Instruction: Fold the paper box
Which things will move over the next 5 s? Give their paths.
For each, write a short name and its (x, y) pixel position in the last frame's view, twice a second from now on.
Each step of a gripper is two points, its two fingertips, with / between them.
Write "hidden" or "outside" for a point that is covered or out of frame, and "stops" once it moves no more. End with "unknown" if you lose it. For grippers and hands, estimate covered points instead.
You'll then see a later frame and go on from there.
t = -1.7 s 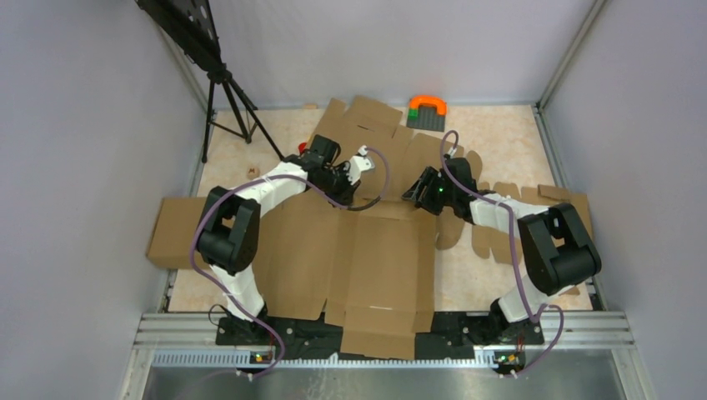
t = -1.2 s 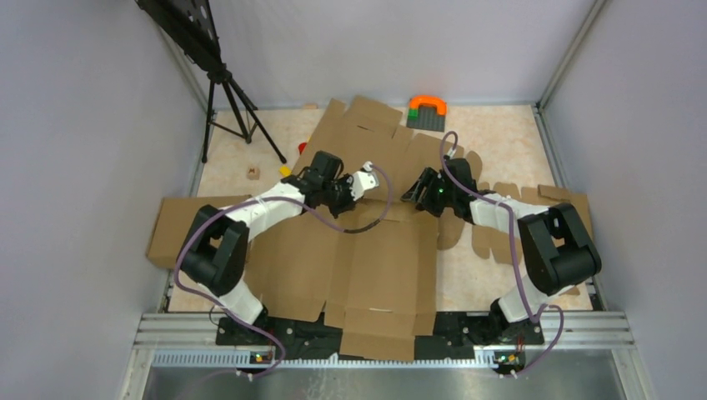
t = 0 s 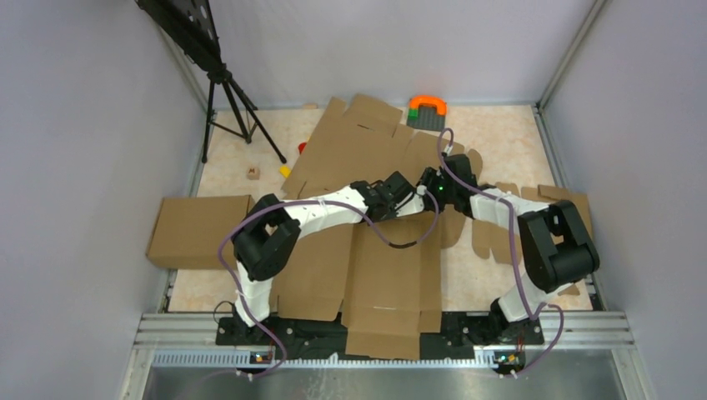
robot's left gripper: (367, 208)/(368, 210) (367, 209)/(370, 220) (377, 198)/(383, 215) (358, 178)/(371, 195) (375, 191)/(380, 207) (377, 199)/(378, 200) (376, 195)/(376, 196) (375, 195)/(375, 195) (375, 194)/(375, 194) (374, 193)/(374, 193) (376, 199)/(376, 199)
robot's right gripper: (405, 199)/(414, 204) (408, 199)/(414, 203) (406, 197)/(412, 199) (406, 196)/(412, 199) (405, 195)/(412, 198) (405, 193)/(412, 197) (404, 189)/(423, 197) (429, 198)/(451, 208) (418, 228)/(433, 233) (408, 225)/(420, 226) (414, 224)/(423, 225)

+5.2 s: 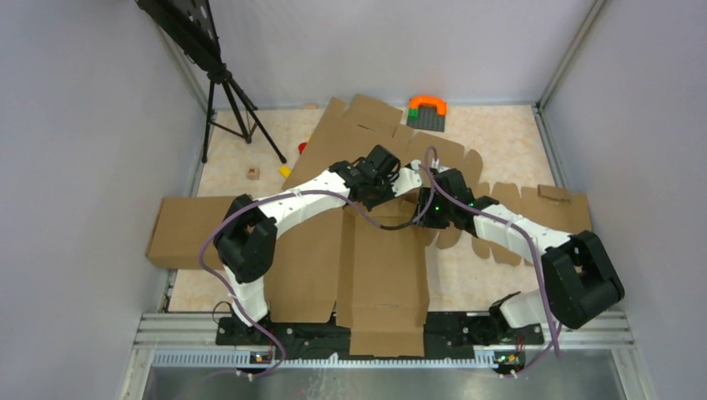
robot's left gripper: (376, 199)/(376, 199) (373, 199)/(373, 199) (374, 203)/(374, 203) (378, 215)/(378, 215) (382, 216)/(382, 216) (384, 214)/(384, 214) (384, 214)/(384, 215) (383, 200)/(391, 215) (342, 179)/(366, 201) (300, 220)/(330, 216) (278, 252)/(307, 240)
robot's right gripper: (412, 221)/(420, 222) (414, 213)/(418, 213) (413, 204)/(415, 204) (410, 202)/(414, 203) (417, 211)/(425, 214) (424, 200)/(442, 209) (412, 193)/(427, 201) (412, 196)/(424, 202) stops

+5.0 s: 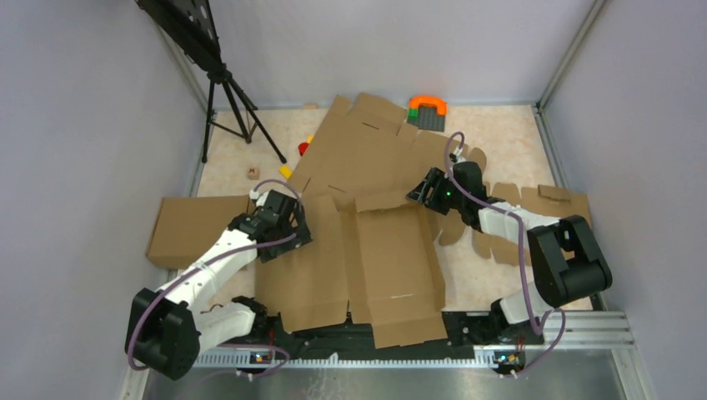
brown cardboard box blank: (353, 261) (361, 257) (370, 253) (373, 250) (373, 248) (371, 249) (367, 251) (363, 253) stops
robot's left gripper: (277, 254)/(306, 241) (302, 260)/(328, 248) (321, 252)/(342, 242) (320, 252)/(342, 242) (319, 252)/(342, 243) (316, 252)/(340, 244) (311, 254)/(337, 247) (304, 238)/(330, 234) (315, 209)/(341, 210) (336, 197)/(348, 200) (343, 194)/(353, 199)
robot's right gripper: (408, 196)/(421, 202) (410, 193)/(423, 199) (411, 191)/(426, 198) (410, 187)/(429, 198) (408, 183)/(427, 195) (410, 181)/(428, 196) (411, 181)/(428, 197) (410, 183)/(428, 198) stops

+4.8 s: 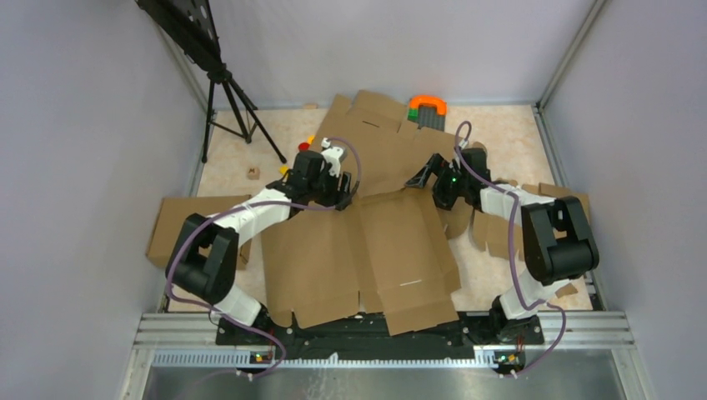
brown cardboard box blank: (359, 255) (359, 255) (361, 258) (362, 263) (363, 266) (363, 266) (362, 266) (362, 269) (363, 271) (366, 274) (371, 279)
robot's left gripper: (335, 194)/(351, 201) (347, 198)/(354, 202) (351, 207)/(354, 209) (358, 209)/(360, 211) (349, 199)/(361, 209) (331, 198)/(334, 199) (340, 210)/(340, 210) (346, 214)/(346, 214) (354, 218)/(354, 218) (347, 224)/(347, 224) (354, 233)/(354, 233)

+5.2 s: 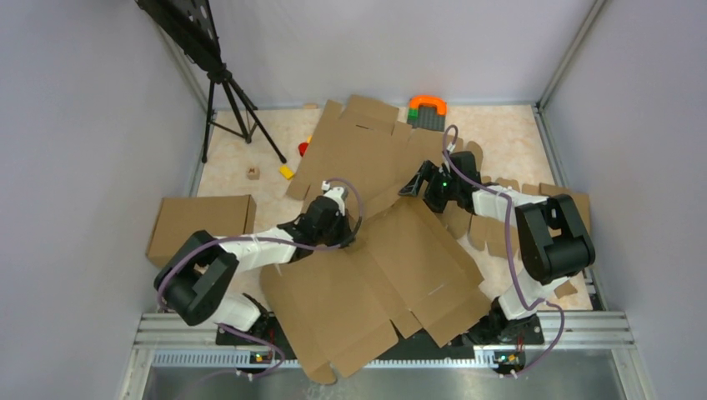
robot's left gripper: (355, 238)/(355, 238) (362, 239)/(362, 239) (349, 238)/(349, 238) (340, 240)/(342, 240) (303, 275)/(333, 265) (281, 310)/(308, 290) (285, 312)/(309, 289) (281, 312)/(307, 291) (283, 316)/(309, 293) (285, 314)/(312, 294) (291, 310)/(318, 291)

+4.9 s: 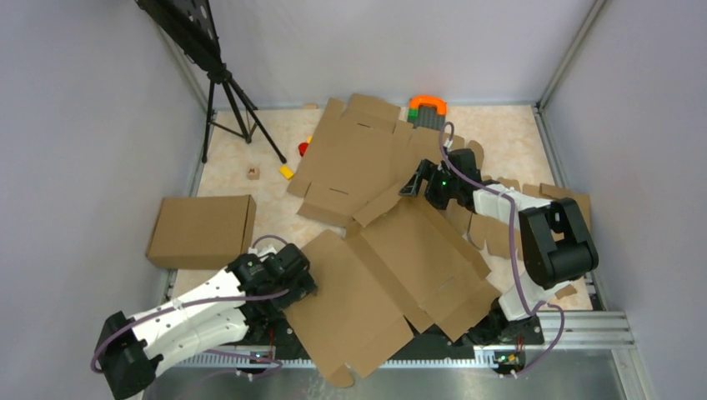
brown cardboard box blank: (380, 278) (383, 275) (383, 276) (383, 276) (383, 276) (387, 274) (390, 270) (392, 267) (393, 264) (392, 261) (385, 256)
robot's left gripper: (287, 313)/(314, 294) (315, 284)/(336, 263) (309, 281)/(333, 261) (283, 305)/(309, 283) (283, 310)/(308, 289) (290, 304)/(310, 285) (297, 296)/(306, 288) (304, 286)/(305, 285) (309, 276)/(309, 276) (309, 265)/(309, 265) (303, 246)/(303, 246)
robot's right gripper: (401, 193)/(419, 201) (404, 189)/(423, 200) (405, 188)/(426, 198) (404, 187)/(425, 197) (404, 187)/(424, 197) (403, 187)/(423, 197) (403, 187)/(423, 197) (403, 187)/(423, 197) (402, 185)/(421, 195) (415, 193)/(426, 197) (411, 198)/(425, 202)

